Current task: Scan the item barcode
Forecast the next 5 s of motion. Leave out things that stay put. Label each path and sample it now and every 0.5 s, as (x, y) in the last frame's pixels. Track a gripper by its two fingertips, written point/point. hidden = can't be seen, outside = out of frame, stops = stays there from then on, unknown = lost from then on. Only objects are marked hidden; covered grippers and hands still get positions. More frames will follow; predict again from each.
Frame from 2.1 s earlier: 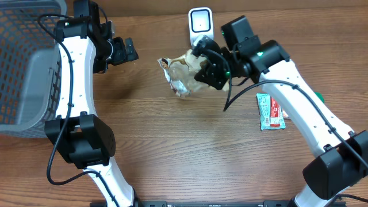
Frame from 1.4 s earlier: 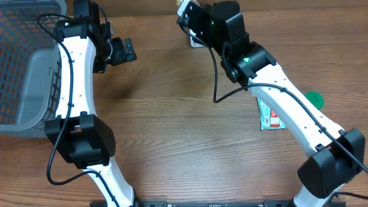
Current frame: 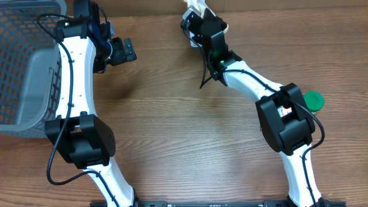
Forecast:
beige and brown snack pouch: (204, 13) (204, 16) (197, 17) (198, 18) (193, 26) (193, 22) hidden (252, 106) (265, 114) (262, 116) (260, 116)
robot's right gripper: (203, 19)/(207, 14) (204, 25)/(208, 21) (197, 28)/(201, 23) (199, 29)/(202, 24) (194, 39)/(198, 34) (196, 28)/(200, 24) (226, 44)/(232, 39) (251, 112)/(256, 107) (251, 120)/(275, 104) (266, 104)/(294, 90) (256, 95)/(285, 84)

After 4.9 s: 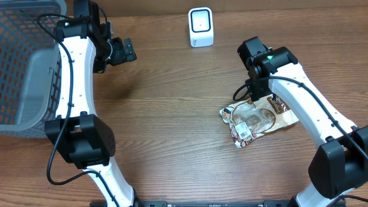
robot's right gripper: (261, 93)/(290, 82) (250, 97)/(278, 88) (250, 97)/(278, 88) (249, 96)/(278, 87) (261, 83)/(295, 76) (293, 84)/(336, 79) (334, 112)/outside (351, 152)/outside (330, 142)/outside (313, 111)/(350, 108) (287, 112)/(319, 106)

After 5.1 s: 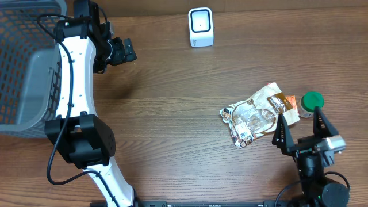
robot's left gripper: (109, 66)/(135, 57) (109, 66)/(135, 57) (109, 66)/(135, 57) (109, 66)/(135, 57) (109, 66)/(135, 57) (111, 63)/(138, 55) (81, 50)/(119, 43) (76, 57)/(116, 50) (96, 102)/(131, 96) (112, 148)/(143, 143) (116, 154)/(145, 146)
robot's right gripper: (284, 112)/(316, 107) (270, 119)/(300, 115) stops

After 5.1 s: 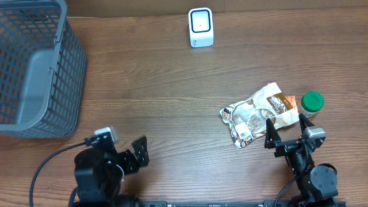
robot's left gripper: (114, 143)/(143, 136) (102, 109)/(135, 111) (111, 112)/(142, 115) (122, 121)/(150, 121) stops

